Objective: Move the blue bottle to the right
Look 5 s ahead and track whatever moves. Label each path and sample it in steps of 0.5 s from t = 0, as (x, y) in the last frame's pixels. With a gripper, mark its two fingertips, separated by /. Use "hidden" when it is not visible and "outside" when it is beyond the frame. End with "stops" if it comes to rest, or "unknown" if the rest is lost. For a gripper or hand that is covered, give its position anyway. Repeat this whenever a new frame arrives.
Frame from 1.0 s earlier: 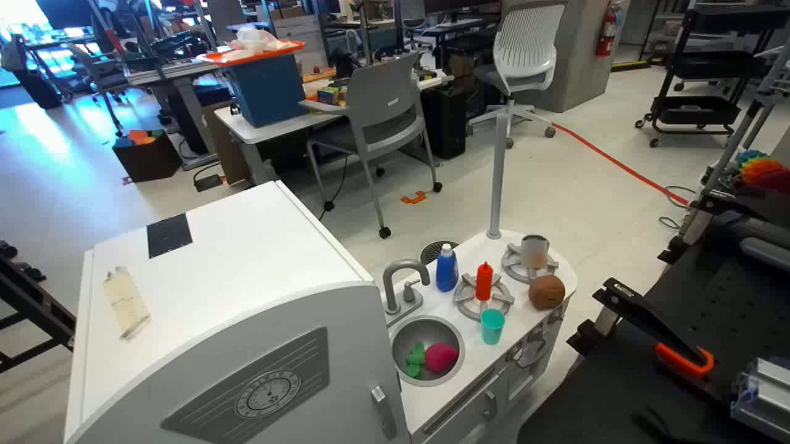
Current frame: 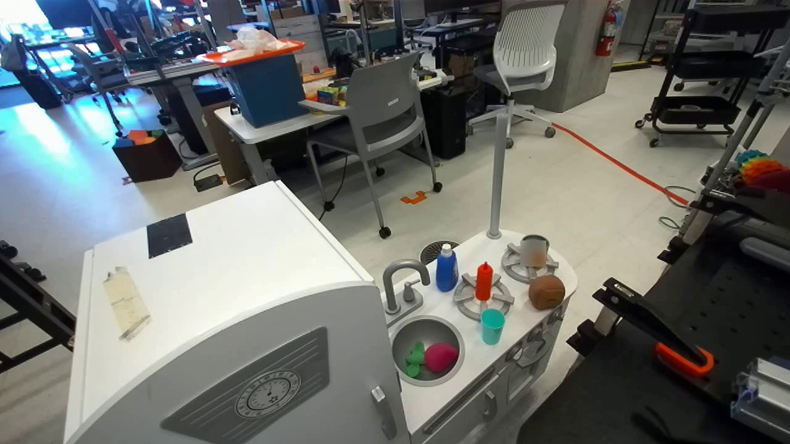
gripper: outside outside (600, 88)/(541, 96) (512, 153)/(460, 161) (475, 216)/(432, 222) (471, 235)/(433, 246) (464, 239)/(428, 250) (462, 242)/(426, 253) (464, 240)/(428, 250) (468, 248)/(432, 256) (463, 250)/(439, 255)

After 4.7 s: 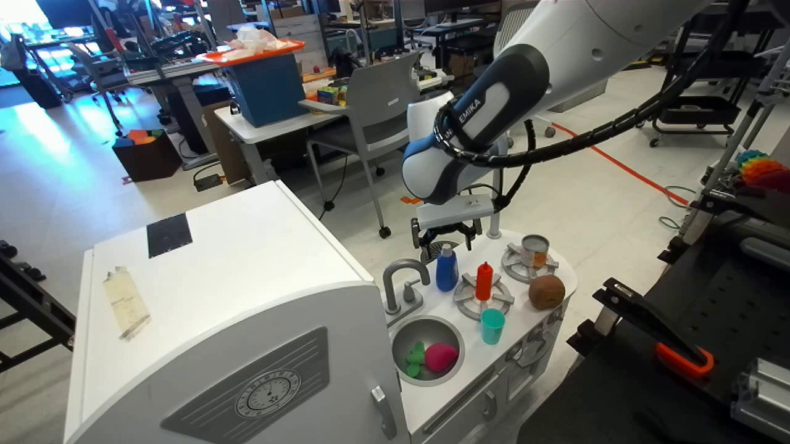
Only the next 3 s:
blue bottle with white cap: (447, 269) (451, 265) (454, 260) (458, 245) (479, 244) stops
gripper: (468, 248)/(432, 256) (462, 249)/(445, 253) (460, 245)/(450, 247) (463, 229)/(453, 230) (484, 228)/(475, 229) (489, 229)/(480, 229) (493, 230)/(484, 229)

